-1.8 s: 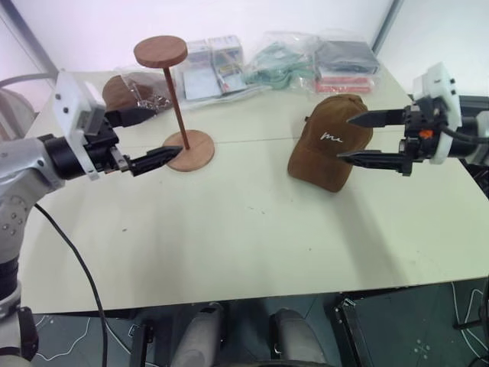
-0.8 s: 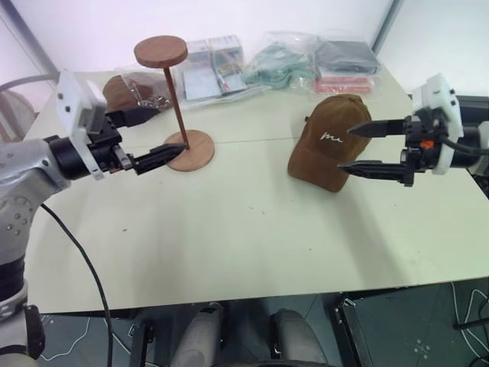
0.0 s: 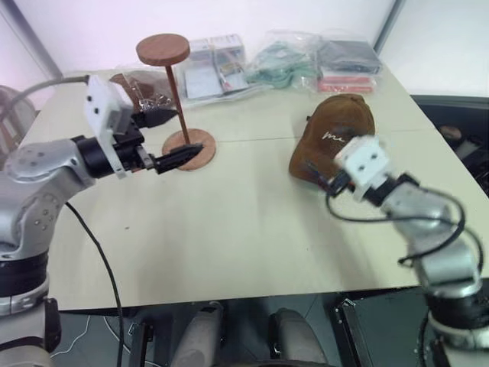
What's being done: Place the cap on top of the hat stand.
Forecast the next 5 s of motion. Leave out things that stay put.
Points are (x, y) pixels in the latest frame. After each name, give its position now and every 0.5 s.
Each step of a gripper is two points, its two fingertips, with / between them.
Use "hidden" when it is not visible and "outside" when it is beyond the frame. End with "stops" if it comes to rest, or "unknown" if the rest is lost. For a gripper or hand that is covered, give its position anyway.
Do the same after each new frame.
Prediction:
brown baseball cap: (331, 142) (331, 142) (331, 142) (331, 142) (334, 143) (332, 141) (327, 126) (312, 69) (258, 29) (215, 8) (189, 22)
left gripper: (179, 112)/(205, 147) (196, 105)/(220, 138) (199, 105)/(223, 139) (201, 106)/(226, 140) (201, 105)/(227, 140) (202, 105)/(228, 140) (202, 106)/(228, 141) (200, 110)/(226, 144) (189, 110)/(217, 142) (140, 100)/(177, 131) (123, 101)/(163, 133)
right gripper: (338, 141)/(305, 162) (348, 165)/(316, 189) (344, 167)/(313, 190) (343, 167)/(315, 190) (355, 167)/(328, 189) (357, 173)/(344, 183) (356, 160)/(352, 164) (346, 111)/(342, 116) (294, 79)/(290, 83) (258, 54)/(254, 60) (235, 75)/(231, 80)

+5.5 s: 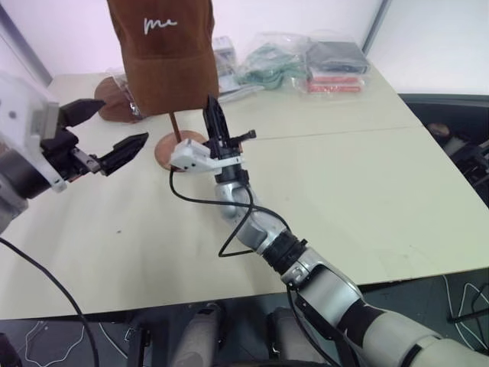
brown baseball cap: (163, 37) (156, 60) (161, 80) (150, 89) (139, 94) (154, 90) (160, 98) stops
left gripper: (105, 102)/(149, 134) (106, 106)/(149, 139) (104, 108)/(147, 141) (103, 107)/(147, 140) (103, 106)/(147, 138) (108, 106)/(151, 138) (113, 102)/(155, 134) (118, 97)/(159, 130) (124, 90)/(165, 124) (122, 96)/(160, 129) (107, 100)/(146, 134)
right gripper: (211, 95)/(208, 100) (203, 113)/(200, 118) (208, 129)/(205, 134) (197, 138)/(194, 143) (186, 141)/(184, 147) (196, 138)/(194, 143) (190, 141)/(188, 148) (188, 153)/(184, 169) (208, 160)/(202, 184) (258, 131)/(247, 160) (287, 107)/(275, 138)

